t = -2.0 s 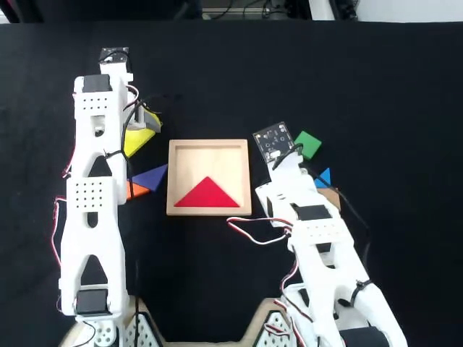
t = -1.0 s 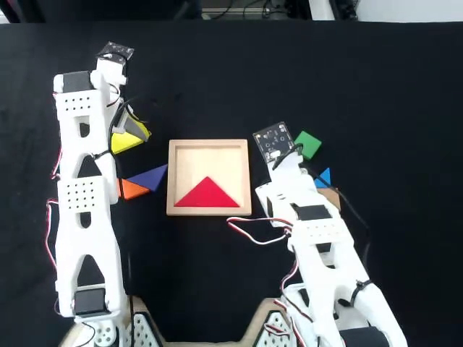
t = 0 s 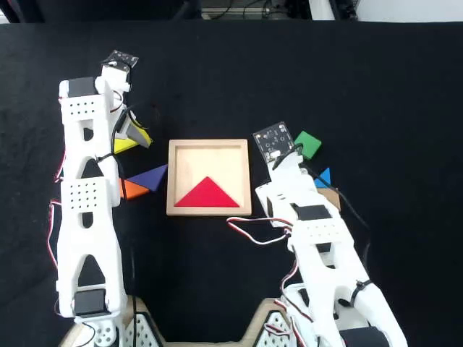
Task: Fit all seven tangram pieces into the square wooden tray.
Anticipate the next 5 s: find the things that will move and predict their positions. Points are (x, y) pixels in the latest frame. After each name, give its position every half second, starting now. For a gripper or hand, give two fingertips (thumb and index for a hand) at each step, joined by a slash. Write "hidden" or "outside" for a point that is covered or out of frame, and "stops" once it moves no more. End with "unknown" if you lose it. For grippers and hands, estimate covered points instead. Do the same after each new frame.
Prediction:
left gripper: (111, 131)/(149, 147) (112, 130)/(151, 143) (112, 130)/(151, 143) (113, 129)/(150, 144) (114, 128)/(146, 143) (114, 127)/(143, 146) (114, 127)/(140, 153) (115, 127)/(138, 152) (115, 127)/(139, 150) (116, 127)/(140, 149) (116, 126)/(135, 145)

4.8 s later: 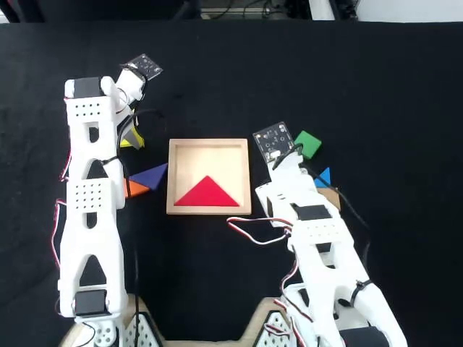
large yellow triangle: (122, 134) (110, 132) hidden hidden hidden (80, 160) (80, 160) (78, 162) stops
left gripper: (116, 127)/(140, 149) (116, 126)/(128, 140) (103, 121)/(118, 127) (90, 116)/(109, 114) (87, 122)/(104, 122) (83, 134)/(97, 140) (30, 118)/(39, 119) (44, 158)/(59, 158) (61, 160)/(77, 162) (73, 161)/(95, 167) (69, 162)/(102, 172)
human hand: outside outside outside (71, 344)/(68, 307) (43, 346)/(57, 336) outside outside outside outside outside outside

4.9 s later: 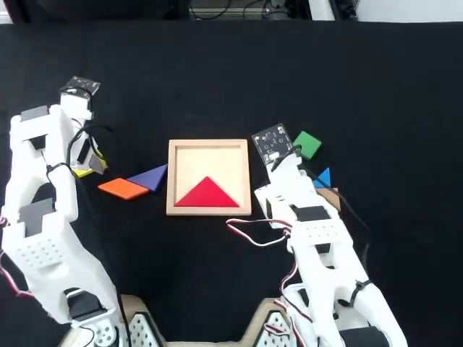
large yellow triangle: (77, 162) (74, 161) (71, 160) (71, 160) (72, 159) (71, 160) (69, 159) (67, 157) (64, 155) (60, 150) (56, 145)
left gripper: (70, 162)/(103, 173) (66, 161)/(99, 170) (62, 160)/(97, 169) (62, 161)/(105, 166) (62, 161)/(105, 158) (59, 162)/(102, 162) (58, 161)/(101, 162) (60, 158)/(102, 162) (60, 155)/(100, 159) (57, 147)/(84, 151) (53, 140)/(68, 142)

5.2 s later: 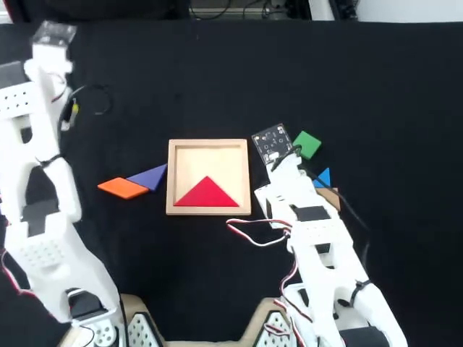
large yellow triangle: hidden (118, 132) (176, 166) (178, 170) (180, 174) (180, 175) (182, 177) (184, 180) (184, 179) hidden hidden
left gripper: (56, 129)/(68, 130) (118, 126)/(130, 128) (175, 158)/(187, 159) (177, 164)/(188, 165) (179, 170)/(191, 172) (179, 171)/(195, 175) (183, 174)/(201, 179) (187, 180)/(204, 186) (185, 189)/(201, 197) (183, 191)/(196, 200) (185, 180)/(198, 188)
right gripper: (283, 200)/(292, 196) (305, 197)/(314, 195) stops

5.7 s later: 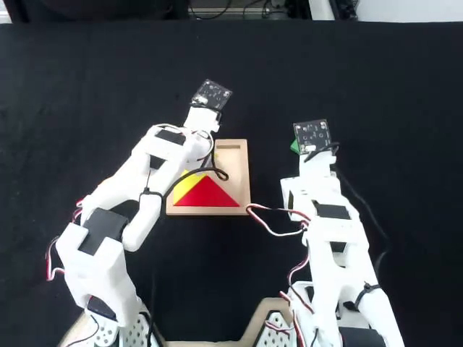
orange parallelogram: hidden hidden (122, 189) (122, 189) (122, 189) (122, 189) (123, 189) (129, 192) (140, 196) (146, 199) (150, 204)
left gripper: (188, 165)/(201, 171) (184, 167)/(198, 172) (177, 146)/(193, 151) (82, 168)/(96, 174) (106, 199)/(122, 210) (109, 198)/(128, 215) (111, 196)/(130, 215) (116, 195)/(128, 213) (127, 196)/(135, 217) (136, 197)/(141, 223) (144, 200)/(144, 230)

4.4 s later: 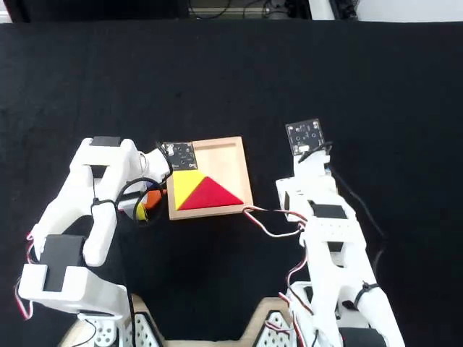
orange parallelogram: (145, 197) (150, 204) (152, 203) (160, 185) (201, 184) (219, 182) (219, 182) (219, 182) hidden hidden hidden
left gripper: (134, 197)/(140, 220) (143, 200)/(143, 232) (147, 199)/(145, 220) (153, 183)/(152, 200) (198, 177)/(193, 196) (206, 175)/(203, 198) (153, 177)/(168, 186) (100, 178)/(133, 174) (84, 206)/(118, 193) (86, 220)/(120, 207) (86, 222)/(121, 208)
right gripper: (301, 197)/(310, 196) (301, 197)/(310, 196) (301, 197)/(310, 196) (303, 197)/(312, 196) (311, 196)/(321, 195) (312, 195)/(321, 194) (310, 190)/(319, 189) (307, 185)/(317, 183) (262, 187)/(270, 181) (210, 202)/(216, 194) (208, 185)/(214, 176)

